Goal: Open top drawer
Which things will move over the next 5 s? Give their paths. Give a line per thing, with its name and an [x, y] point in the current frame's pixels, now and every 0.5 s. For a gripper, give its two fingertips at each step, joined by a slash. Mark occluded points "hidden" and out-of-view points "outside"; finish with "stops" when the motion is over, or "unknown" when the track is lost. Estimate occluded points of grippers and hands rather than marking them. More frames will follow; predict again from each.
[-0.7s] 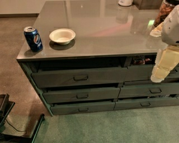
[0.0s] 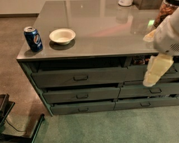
robot gripper: [144, 39]/[147, 85] [133, 48]/[135, 90] [121, 56]/[123, 95] [114, 62]/[116, 98] [110, 63]/[112, 99] [105, 65]/[107, 98] [101, 65]/[103, 96] [98, 66]/[100, 94] [98, 65]/[99, 93] [97, 66]/[98, 90] [96, 69]/[97, 86]

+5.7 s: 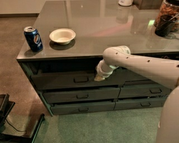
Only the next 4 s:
dark gray drawer: [80, 77] [80, 79] [80, 81] [80, 82] [80, 82] [80, 82] [80, 81] [80, 81] [80, 83]
robot gripper: [96, 73]/[96, 80] [96, 76]/[96, 83] [96, 77]/[96, 85] [96, 78]/[96, 86] [96, 78]/[96, 87] [97, 75]/[97, 88] [99, 69]/[99, 94] [101, 72]/[103, 99] [103, 75]/[106, 102]

